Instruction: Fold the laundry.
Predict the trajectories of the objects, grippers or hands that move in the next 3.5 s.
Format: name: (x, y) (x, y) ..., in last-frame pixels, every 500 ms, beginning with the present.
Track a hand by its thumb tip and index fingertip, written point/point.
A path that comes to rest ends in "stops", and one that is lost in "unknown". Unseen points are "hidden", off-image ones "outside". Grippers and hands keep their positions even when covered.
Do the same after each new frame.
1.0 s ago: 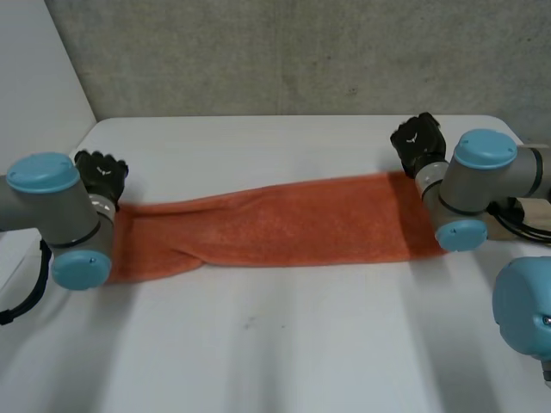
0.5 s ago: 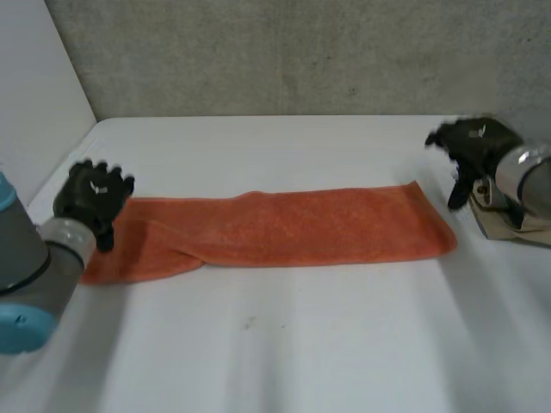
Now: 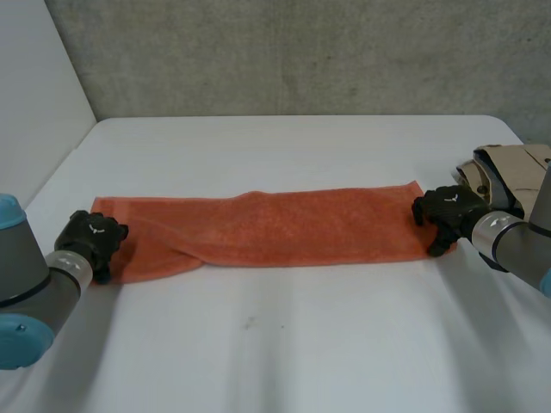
orange towel: (271, 232) (276, 234) (276, 234) (312, 245) (298, 248) (280, 250) stops
left black robot hand: (102, 281)/(125, 232) (97, 266)/(120, 218) (100, 268)/(122, 219) (97, 268)/(119, 217) (93, 263)/(114, 208) (92, 255)/(111, 196) (137, 259)/(160, 203) (201, 273)/(232, 224)
right black robot hand: (433, 253)/(419, 224) (467, 266)/(443, 216) (453, 264)/(434, 228) (533, 254)/(520, 230) (388, 208)/(370, 185) (251, 201)/(216, 163) (281, 263)/(238, 205) (363, 298)/(337, 242)

